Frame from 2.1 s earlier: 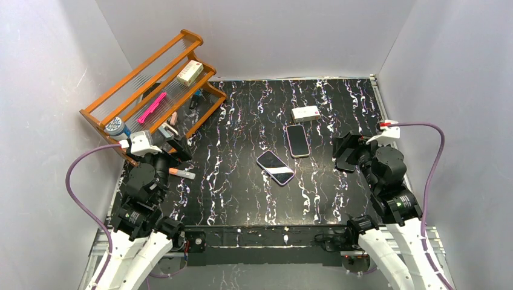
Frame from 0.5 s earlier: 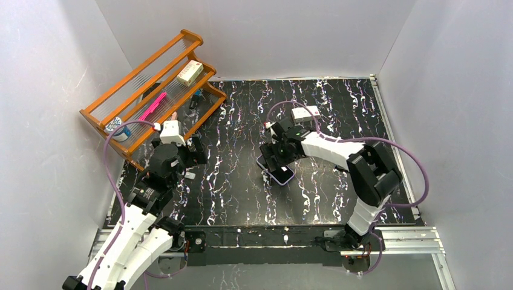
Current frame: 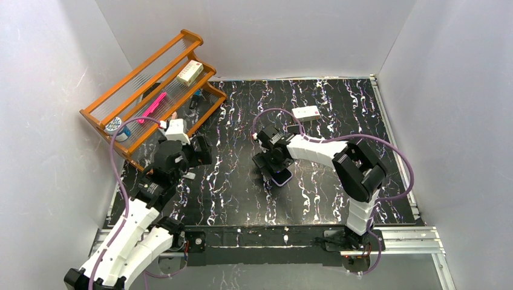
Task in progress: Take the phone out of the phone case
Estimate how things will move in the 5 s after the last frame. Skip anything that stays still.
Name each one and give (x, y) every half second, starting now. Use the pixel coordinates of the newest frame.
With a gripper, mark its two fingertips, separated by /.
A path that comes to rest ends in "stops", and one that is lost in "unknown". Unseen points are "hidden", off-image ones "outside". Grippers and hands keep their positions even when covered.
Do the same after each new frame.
black smartphone: (274, 168) (269, 170) (261, 172) (257, 169) (254, 163) (254, 161) (250, 147) (249, 138) (247, 134) (244, 131) (242, 129)
lavender phone case: (274, 168) (269, 170) (261, 172) (257, 169) (254, 163) (254, 161) (250, 147) (249, 138) (247, 134) (244, 131) (242, 129)
robot's left gripper: (186, 148)/(210, 146) (205, 159)/(227, 155) (217, 162)/(235, 153) (229, 162)/(246, 151) (244, 160)/(254, 155) (251, 155)/(253, 154) (245, 143)/(246, 142) (245, 132)/(246, 131) (243, 129)/(243, 128) (242, 127)/(242, 126) (239, 126)/(239, 125)
robot's right gripper: (268, 179)/(284, 168) (266, 179)/(279, 170) (254, 179)/(269, 174) (250, 175)/(264, 174) (248, 169)/(261, 168) (248, 167)/(261, 166) (255, 155)/(268, 155) (258, 155)/(266, 156) (255, 154)/(259, 154) (251, 149)/(253, 149) (248, 148)/(249, 148)

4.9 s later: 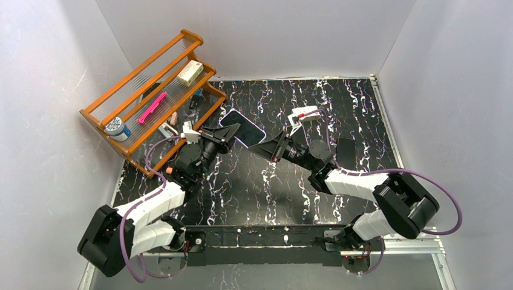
black smartphone: (242, 129) (241, 130) (240, 132) (240, 133) (245, 136) (246, 136) (246, 136) (246, 135) (246, 133) (247, 133) (251, 135)
lavender phone case: (242, 129) (241, 130) (240, 132) (240, 133) (245, 136) (246, 136) (246, 136) (246, 135) (246, 133) (247, 133) (251, 135)
robot's left gripper: (240, 126)/(239, 124) (238, 126)/(238, 124) (237, 127)/(237, 126) (239, 127)/(239, 126) (247, 129)/(247, 128) (247, 130)/(248, 130) (247, 130)/(248, 129) (251, 129)/(251, 129) (250, 127)/(251, 126) stops
robot's right gripper: (248, 148)/(249, 148) (245, 151)/(246, 149) (246, 153)/(246, 153) (258, 159)/(263, 150) (255, 163)/(257, 153) (253, 162)/(253, 154) (252, 160)/(252, 156) (252, 161)/(251, 157) (251, 159)/(251, 155) (250, 156)/(251, 152) (253, 146)/(254, 145)

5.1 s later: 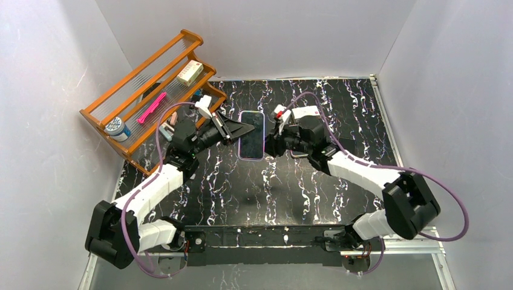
black smartphone: (252, 135) (240, 136) (237, 133) (237, 132) (237, 132) (237, 133) (237, 133) (237, 133) (237, 133) (236, 132) (235, 129)
lavender phone case: (252, 135) (240, 136) (237, 133) (237, 132) (237, 132) (237, 133) (237, 133) (237, 133) (237, 133) (236, 132) (235, 129)
robot's left gripper: (253, 126)/(253, 126) (239, 128)/(240, 127) (235, 126)/(236, 125) stops
robot's right gripper: (256, 147)/(259, 142) (259, 144)/(267, 139) (258, 147)/(261, 147) (254, 149)/(255, 150) (252, 150)/(253, 151) (251, 149)/(252, 150) (252, 149)/(252, 150) (253, 149)/(254, 149) (252, 150)/(253, 151) (250, 150)/(252, 150) (246, 146)/(247, 146)

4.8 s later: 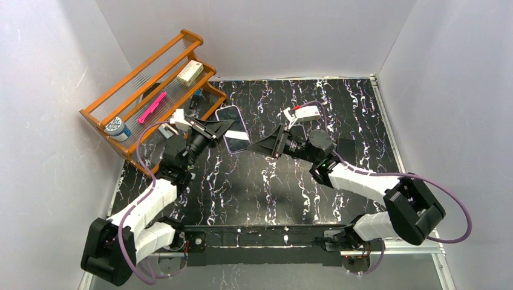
black smartphone: (233, 129) (237, 129) (236, 131) (243, 126) (245, 125) (246, 125) (248, 123) (248, 121) (249, 122) (253, 126) (255, 130)
lavender phone case: (233, 129) (237, 129) (236, 131) (243, 126) (245, 125) (246, 125) (248, 123) (248, 121) (249, 122) (253, 126) (249, 124)
robot's left gripper: (233, 122)/(233, 121) (238, 122)/(239, 121) (244, 130)/(246, 128) (234, 136)/(243, 135) (236, 148)/(245, 147) (237, 150)/(246, 148) (241, 148)/(249, 145) (242, 147)/(249, 144) (246, 142)/(251, 139) (250, 137)/(250, 137) (246, 135)/(247, 135)
robot's right gripper: (247, 147)/(249, 148) (245, 143)/(246, 143) (248, 140)/(248, 140) (254, 135)/(254, 136) (256, 135)/(256, 135) (256, 135)/(256, 135) (258, 132)/(258, 132) (258, 131)/(258, 131) (258, 134)/(258, 134) (259, 140)/(259, 140) (262, 142)/(262, 142)

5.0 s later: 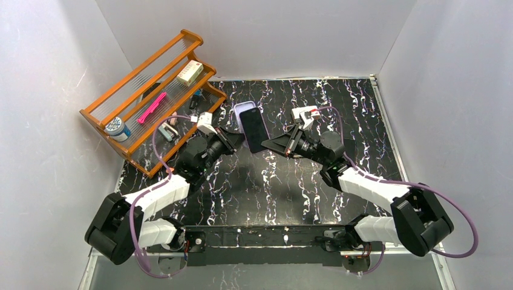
black smartphone: (255, 130) (258, 141) (273, 148) (273, 157) stops
lavender phone case: (248, 123) (236, 119) (246, 149) (253, 158) stops
robot's left gripper: (244, 134)/(245, 133) (233, 130)/(234, 130) (242, 158)/(243, 158) (248, 165)/(249, 165) (246, 166)/(249, 165) (241, 164)/(254, 160) (240, 163)/(256, 158) (238, 163)/(255, 157) (245, 158)/(262, 153) (239, 157)/(258, 151) (221, 137)/(243, 133)
robot's right gripper: (262, 143)/(262, 143) (265, 152)/(265, 152) (277, 157)/(278, 158) (277, 164)/(277, 164) (275, 165)/(276, 166) (272, 167)/(277, 170) (270, 163)/(281, 166) (270, 162)/(286, 164) (282, 155)/(302, 156) (288, 140)/(308, 139) (289, 142)/(309, 140)

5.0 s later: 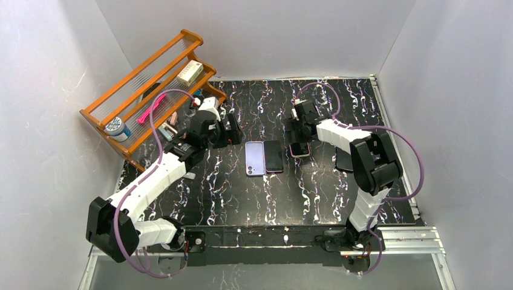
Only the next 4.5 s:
phone in pale pink case: (297, 140) (297, 140) (300, 145) (294, 149) (279, 149) (269, 151) (264, 151) (250, 150) (238, 147) (236, 142)
robot's left gripper: (220, 137)/(242, 133) (222, 143)/(243, 140) (233, 148)/(253, 143) (241, 146)/(259, 140) (249, 145)/(265, 139) (256, 148)/(269, 142) (263, 146)/(264, 145) (248, 144)/(249, 143) (234, 142)/(234, 140) (233, 136)/(233, 135)
robot's right gripper: (289, 142)/(309, 140) (289, 143)/(307, 141) (291, 146)/(307, 145) (289, 146)/(305, 146) (272, 149)/(287, 147) (258, 154)/(273, 150) (256, 154)/(270, 151) (254, 153)/(268, 151) (252, 157)/(261, 159) (248, 158)/(253, 160)

